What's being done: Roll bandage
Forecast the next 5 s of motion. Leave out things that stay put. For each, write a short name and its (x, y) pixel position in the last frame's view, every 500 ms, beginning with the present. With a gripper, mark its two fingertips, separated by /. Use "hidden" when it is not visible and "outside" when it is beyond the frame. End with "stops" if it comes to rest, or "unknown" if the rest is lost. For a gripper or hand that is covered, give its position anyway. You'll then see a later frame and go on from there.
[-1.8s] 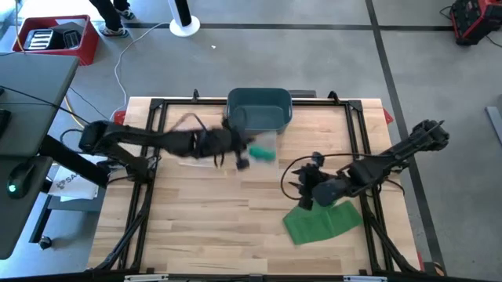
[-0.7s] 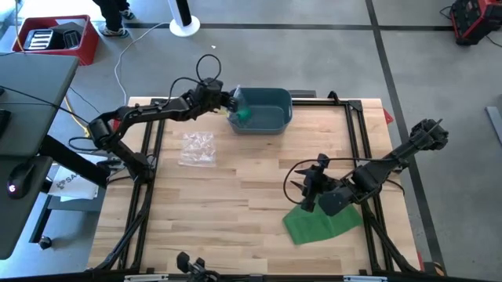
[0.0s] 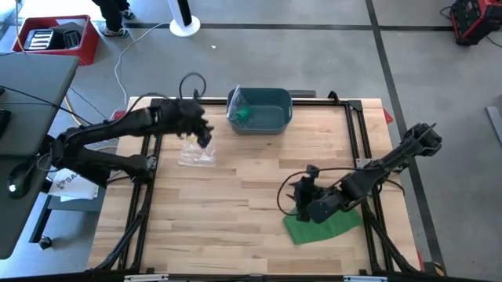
robot's left gripper: (208, 123)/(213, 128) (231, 172)/(232, 179) (252, 183)/(254, 192) (264, 190)/(264, 199) stops
robot's right gripper: (287, 194)/(289, 185) (285, 205)/(285, 196) (327, 201)/(330, 194) (323, 204)/(327, 198) (321, 201)/(325, 195) (318, 202)/(320, 197) (329, 189)/(333, 185) (313, 213)/(315, 210) (317, 201)/(320, 197) (313, 204)/(319, 194) (306, 205)/(307, 200)

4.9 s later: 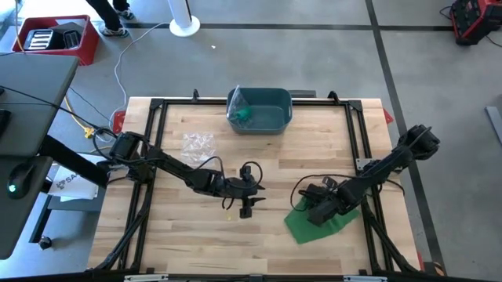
green bandage strip: (319, 217) (289, 201) (281, 190) (276, 187) (277, 182) (280, 177) (275, 157) (267, 185) (260, 193) (261, 192) (265, 187)
robot's left gripper: (264, 189)/(265, 198) (261, 191)/(261, 201) (266, 195)/(266, 205) (274, 179)/(275, 189) (273, 174)/(274, 184) (270, 173)/(270, 175) (258, 158)/(258, 158) (252, 193)/(252, 193) (242, 208)/(242, 208) (243, 206)/(243, 207) (250, 170)/(251, 170)
robot's right gripper: (310, 205)/(312, 199) (291, 196)/(290, 191) (284, 183)/(284, 179) (283, 181)/(283, 177) (277, 179)/(277, 174) (274, 181)/(275, 173) (288, 192)/(290, 180) (298, 203)/(300, 192) (276, 188)/(278, 178) (276, 182)/(277, 175) (287, 195)/(287, 194)

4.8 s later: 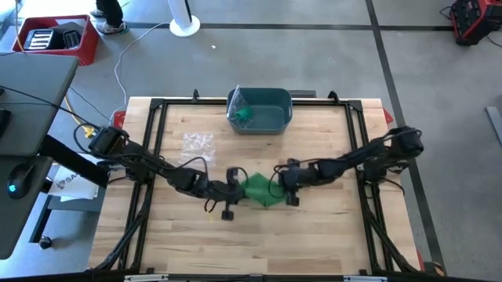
green bandage strip: (264, 190) (267, 183) (269, 186) (272, 186) (274, 172) (275, 158) (275, 161) (273, 175) (270, 189) (266, 211) (263, 209)
robot's left gripper: (249, 195)/(249, 195) (246, 149)/(246, 149) (254, 145)/(254, 145) (249, 156)/(249, 156) (247, 168)/(247, 169) (249, 195)/(249, 195) (252, 210)/(252, 210) (252, 213)/(252, 213) (251, 204)/(251, 204) (255, 215)/(255, 215) (264, 189)/(264, 189)
robot's right gripper: (279, 186)/(279, 185) (296, 220)/(296, 220) (303, 236)/(303, 236) (307, 224)/(307, 223) (299, 171)/(299, 171) (294, 108)/(294, 108) (301, 104)/(301, 104) (296, 143)/(296, 143) (295, 163)/(297, 156) (288, 188)/(289, 178) (291, 194)/(292, 184)

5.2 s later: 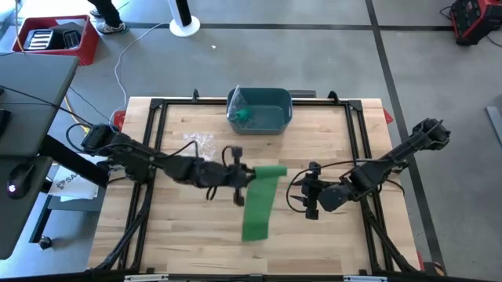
green bandage strip: (261, 200) (253, 190) (252, 194) (250, 196) (251, 195) (252, 196) (256, 194) stops
robot's left gripper: (263, 172)/(263, 172) (249, 158)/(249, 158) (242, 177)/(242, 177) (240, 179)/(240, 179) (240, 177)/(240, 177) (240, 181)/(240, 181) (231, 175)/(229, 180) (240, 187)/(238, 196) (251, 178)/(251, 189) stops
robot's right gripper: (291, 196)/(291, 185) (278, 206)/(278, 196) (274, 199)/(275, 187) (261, 196)/(264, 185) (258, 193)/(260, 181) (256, 187)/(257, 180) (263, 181)/(263, 180) (277, 182)/(277, 182) (277, 181)/(277, 181) (277, 181)/(277, 181) (271, 181)/(271, 180)

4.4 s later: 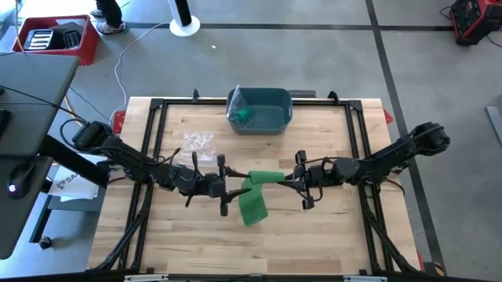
green bandage strip: (257, 194) (256, 194) (256, 194) (254, 196) (252, 198) (253, 195) (253, 194) (252, 198) (250, 204) (249, 206) (251, 208)
robot's left gripper: (251, 177)/(252, 188) (253, 175)/(253, 187) (253, 177)/(253, 182) (245, 179)/(245, 182) (243, 188)/(243, 191) (238, 201)/(237, 204) (239, 201)/(237, 207) (234, 210)/(233, 211) (230, 210)/(230, 211) (232, 206)/(232, 207) (237, 204)/(237, 205)
robot's right gripper: (277, 181)/(277, 181) (272, 181)/(272, 180) (271, 182)/(271, 178) (275, 184)/(278, 173) (254, 187)/(256, 176) (258, 175)/(258, 175) (262, 177)/(262, 177) (254, 190)/(254, 190) (252, 199)/(252, 188) (270, 209)/(273, 195) (268, 213)/(269, 198)

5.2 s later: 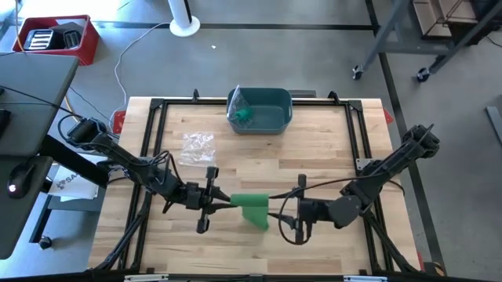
green bandage strip: (253, 208) (253, 208) (251, 211) (252, 209) (251, 208) (252, 207) (252, 208) (255, 221) (261, 206) (253, 181) (246, 177)
robot's left gripper: (238, 205)/(238, 206) (238, 204)/(238, 206) (237, 208)/(237, 209) (238, 206)/(238, 207) (241, 199)/(238, 208) (243, 197)/(242, 200) (239, 198)/(239, 199) (237, 230)/(237, 231) (255, 174)/(255, 175) (241, 148)/(241, 148) (235, 149)/(235, 149)
robot's right gripper: (268, 213)/(269, 199) (272, 218)/(273, 204) (264, 221)/(265, 207) (260, 214)/(261, 200) (259, 208)/(259, 207) (261, 210)/(261, 204) (272, 217)/(271, 204) (282, 222)/(282, 208) (283, 216)/(282, 203) (272, 207)/(271, 196) (266, 222)/(261, 213)

